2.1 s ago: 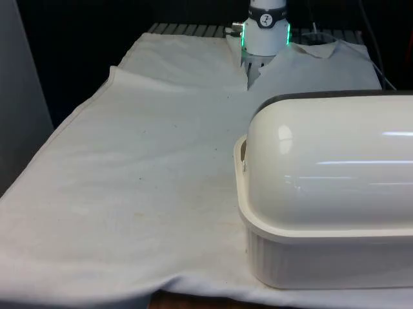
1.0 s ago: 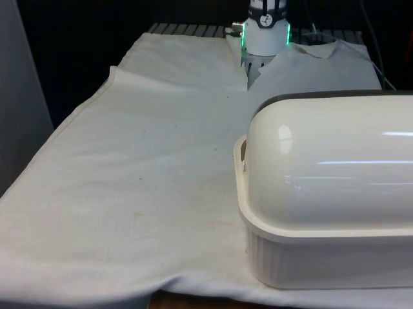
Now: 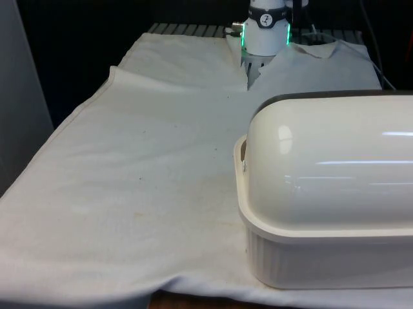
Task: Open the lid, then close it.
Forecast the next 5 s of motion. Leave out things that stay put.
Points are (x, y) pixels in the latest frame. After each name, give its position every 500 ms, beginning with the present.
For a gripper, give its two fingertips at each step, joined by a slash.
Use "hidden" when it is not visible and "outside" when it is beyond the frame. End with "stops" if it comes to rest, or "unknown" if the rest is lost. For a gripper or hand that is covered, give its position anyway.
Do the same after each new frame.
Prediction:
black robot gripper: (295, 23)/(299, 23) (311, 24)/(316, 24) (321, 28)/(325, 28) (319, 39)/(323, 39) (323, 54)/(327, 53) (323, 75)/(328, 74) (324, 94)/(329, 94) (325, 109)/(330, 109) (328, 118)/(334, 118) (331, 120)/(337, 120) (336, 116)/(342, 116)

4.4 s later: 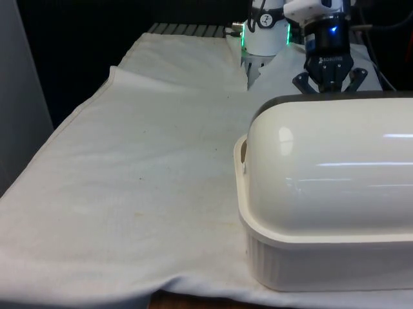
black robot gripper: (330, 121)/(336, 121) (335, 117)/(341, 117) (340, 113)/(346, 112) (346, 106)/(352, 106) (355, 99)/(361, 99) (365, 98)/(371, 97) (369, 94)/(375, 93) (370, 83)/(376, 81) (379, 75)/(385, 73) (392, 83)/(398, 82) (404, 95)/(410, 93)

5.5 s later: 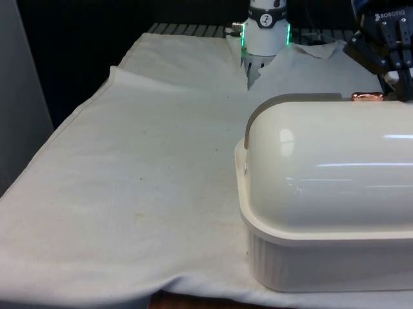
black robot gripper: (405, 100)/(411, 99) (401, 97)/(408, 96) (400, 93)/(406, 92) (400, 90)/(406, 89) (403, 88)/(408, 87) (407, 91)/(410, 90) (411, 94)/(412, 92) (412, 94)/(412, 93) (411, 98)/(412, 97) (398, 93)/(402, 92) (377, 87)/(382, 85)

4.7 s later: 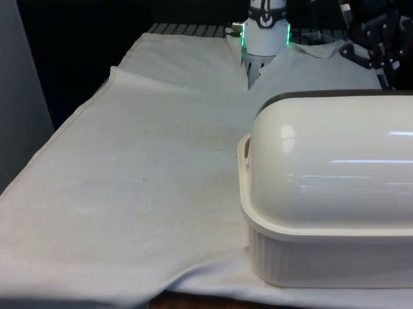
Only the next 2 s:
black robot gripper: (389, 88)/(394, 87) (369, 85)/(374, 84) (347, 85)/(352, 84) (323, 86)/(327, 85) (303, 88)/(308, 87)

